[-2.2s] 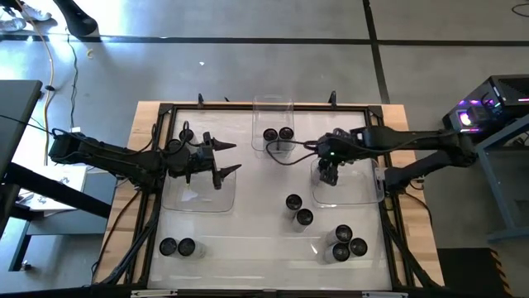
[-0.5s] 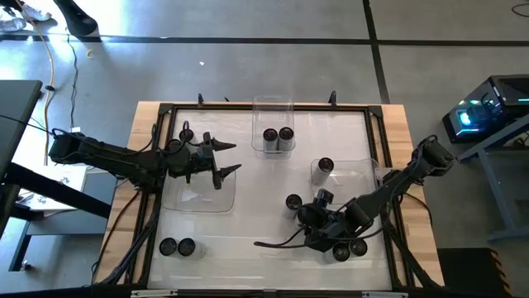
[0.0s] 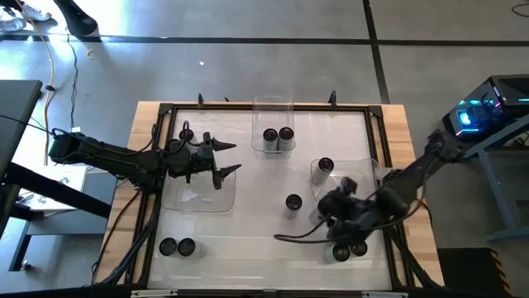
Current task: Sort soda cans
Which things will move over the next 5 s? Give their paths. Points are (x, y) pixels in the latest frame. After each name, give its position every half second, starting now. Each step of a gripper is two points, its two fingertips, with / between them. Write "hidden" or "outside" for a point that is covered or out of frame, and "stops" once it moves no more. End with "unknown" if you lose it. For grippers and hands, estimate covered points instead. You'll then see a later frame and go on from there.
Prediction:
silver can with black top: (321, 214) (335, 184) (329, 190) (321, 189) stops
silver can with black top: (191, 142) (191, 142) (191, 142) (191, 142) (191, 142) (191, 142) (191, 142) (191, 142) (193, 146) (194, 147) (206, 147)
robot's left gripper: (237, 146)/(241, 165) (237, 146)/(241, 165) (237, 146)/(242, 164) (237, 145)/(242, 164) (237, 146)/(242, 164) (237, 146)/(242, 164) (236, 143)/(242, 160) (203, 124)/(215, 137) (184, 130)/(197, 141) (182, 133)/(195, 143) (195, 135)/(204, 143)
robot's right gripper: (319, 215)/(323, 200) (332, 187)/(340, 174) (321, 195)/(329, 183) (315, 192)/(322, 180) (312, 192)/(321, 177) (308, 186)/(318, 168) (290, 207)/(292, 185) (288, 203)/(289, 182) (287, 208)/(288, 186) stops

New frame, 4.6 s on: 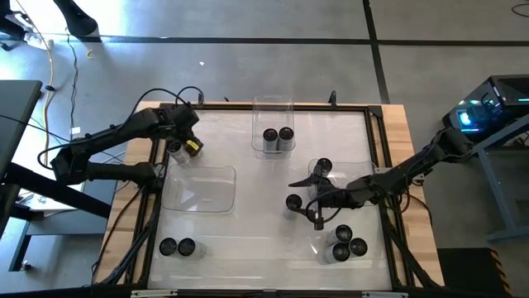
silver can with black top: (194, 147) (209, 147) (234, 143) (255, 164) (258, 172) (261, 180) (263, 182) (263, 182) (263, 182) (283, 163) (327, 145)
robot's left gripper: (182, 134)/(195, 144) (203, 136)/(211, 143) (227, 132)/(233, 143) (252, 151)/(255, 164) (260, 172)/(261, 185) (264, 170)/(266, 186) (253, 163)/(255, 181) (217, 139)/(227, 156) (214, 147)/(225, 162) (218, 153)/(229, 167) (220, 151)/(230, 165)
robot's right gripper: (287, 208)/(288, 186) (287, 208)/(288, 186) (286, 203)/(287, 182) (286, 201)/(287, 181) (286, 202)/(287, 181) (286, 202)/(287, 182) (272, 193)/(274, 174) (255, 186)/(259, 168) (256, 187)/(260, 171) (263, 169)/(268, 155) (331, 133)/(342, 122)

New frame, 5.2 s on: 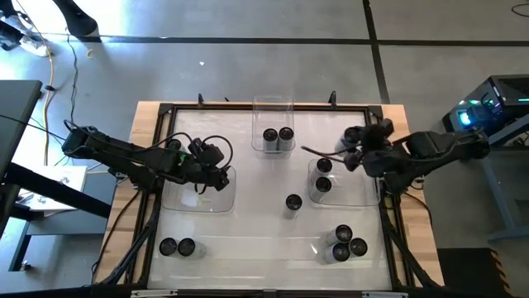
silver can with black top: (348, 141) (343, 164) (337, 172) stops
robot's left gripper: (220, 151)/(230, 165) (224, 150)/(234, 165) (226, 150)/(236, 166) (226, 151)/(236, 166) (228, 152)/(237, 168) (219, 144)/(229, 159) (224, 138)/(231, 156) (232, 142)/(240, 160) (238, 142)/(246, 159) stops
robot's right gripper: (342, 139)/(353, 128) (336, 167)/(346, 157) (332, 169)/(341, 159) (330, 172)/(342, 160) (332, 166)/(344, 153) (316, 177)/(325, 161) (310, 192)/(315, 172) (330, 210)/(336, 194) (333, 227)/(348, 217) (333, 236)/(350, 226) (332, 236)/(349, 226)

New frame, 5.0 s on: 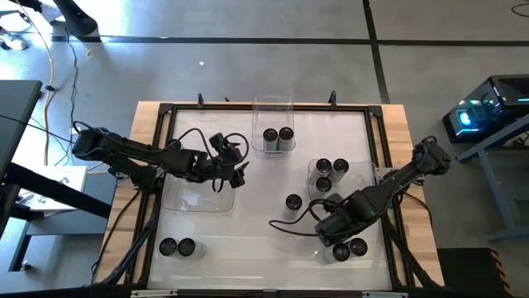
silver can with black top: hidden hidden hidden hidden (322, 210) (324, 213) (341, 201) (336, 186) hidden hidden hidden
robot's right gripper: (332, 236)/(349, 226) (330, 234)/(346, 224) (333, 239)/(350, 229) (331, 234)/(342, 225) (328, 210)/(339, 201) (331, 210)/(342, 201) (350, 198)/(362, 192) (339, 185)/(351, 178) (333, 189)/(341, 178) stops

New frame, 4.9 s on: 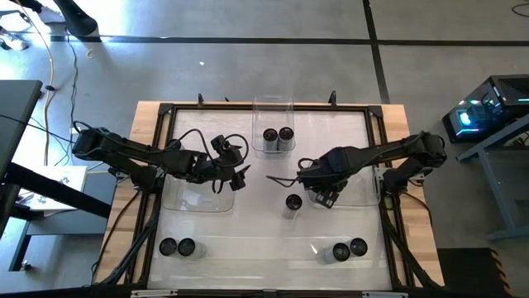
silver can with black top: (292, 206) (292, 206) (292, 206) (292, 206) (292, 206) (292, 206) (275, 195) (253, 182) (224, 171) (225, 176) (226, 176)
robot's left gripper: (242, 148)/(250, 164) (242, 148)/(250, 164) (242, 148)/(250, 164) (242, 148)/(250, 164) (248, 149)/(254, 166) (264, 167)/(264, 187) (263, 168)/(263, 188) (215, 140)/(224, 160) (206, 144)/(215, 163) (209, 147)/(218, 166) (207, 144)/(216, 162)
robot's right gripper: (330, 191)/(338, 178) (330, 194)/(339, 178) (325, 188)/(334, 170) (291, 212)/(295, 191) (283, 207)/(287, 187) (287, 210)/(290, 191) (284, 211)/(287, 197) (246, 186)/(247, 171) (218, 176)/(219, 163) (217, 178)/(219, 164) (214, 174)/(216, 156)

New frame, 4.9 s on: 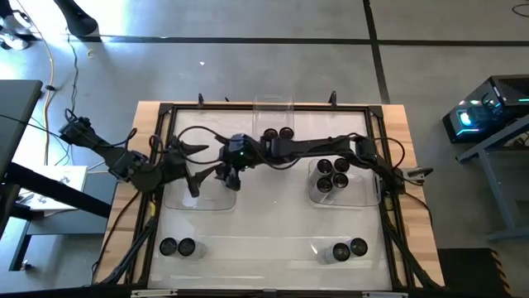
silver can with black top: (179, 153) (179, 153) (179, 153) (179, 153) (180, 153) (181, 154) (188, 149) (206, 162) (217, 192) (216, 191) (220, 194)
robot's left gripper: (209, 146)/(218, 165) (196, 138)/(206, 153) (165, 131)/(180, 137) (164, 137)/(179, 145) (164, 141)/(180, 149) (170, 144)/(186, 153) (178, 144)/(188, 150) (205, 135)/(209, 147) (217, 177)/(217, 194) (212, 181)/(215, 195) (220, 187)/(224, 200)
robot's right gripper: (216, 177)/(218, 160) (230, 158)/(233, 140) (246, 158)/(250, 141) (246, 164)/(249, 146) (245, 168)/(248, 150) (245, 168)/(248, 150) (251, 165)/(257, 147) (273, 162)/(282, 144) (282, 170)/(292, 152) stops

